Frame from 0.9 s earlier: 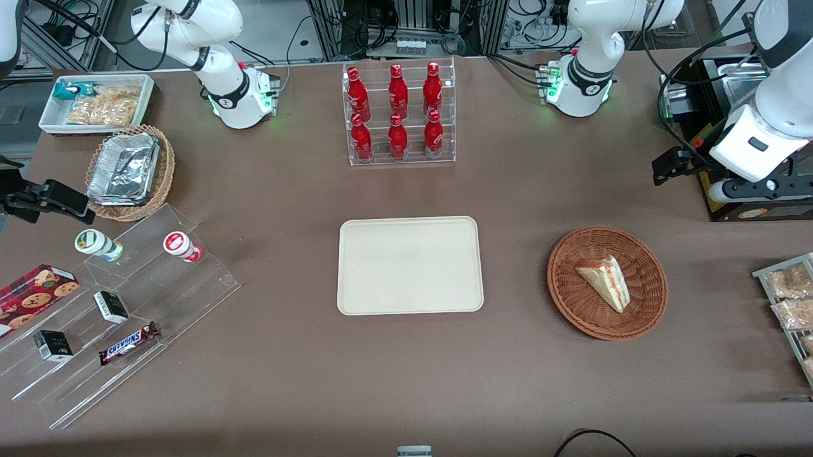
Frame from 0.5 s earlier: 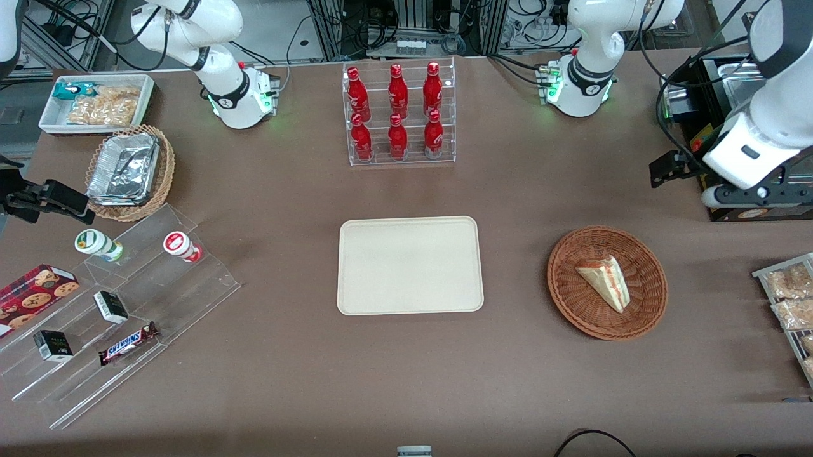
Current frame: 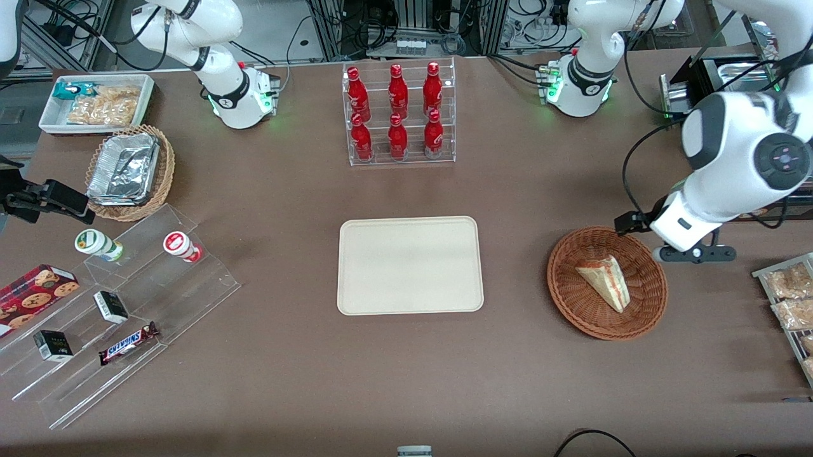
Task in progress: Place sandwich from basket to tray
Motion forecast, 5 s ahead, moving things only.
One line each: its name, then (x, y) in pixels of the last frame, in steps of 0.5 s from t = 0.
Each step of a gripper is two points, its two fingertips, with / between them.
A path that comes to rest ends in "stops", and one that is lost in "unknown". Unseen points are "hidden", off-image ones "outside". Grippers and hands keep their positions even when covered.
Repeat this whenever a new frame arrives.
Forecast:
wedge sandwich: (606, 282) (606, 282) (606, 282) (606, 282) (603, 281) (548, 288) (462, 283) (439, 277) (426, 272) (415, 268) (415, 268)
gripper: (622, 231)/(664, 231) (606, 251)/(642, 245) (605, 283)/(625, 259) (597, 282)/(613, 260) (601, 274)/(608, 267) (552, 276)/(558, 274) (461, 267)/(467, 266) (416, 246)/(422, 245) (410, 254)/(424, 252) (412, 257)/(449, 249) (492, 271)/(529, 257)

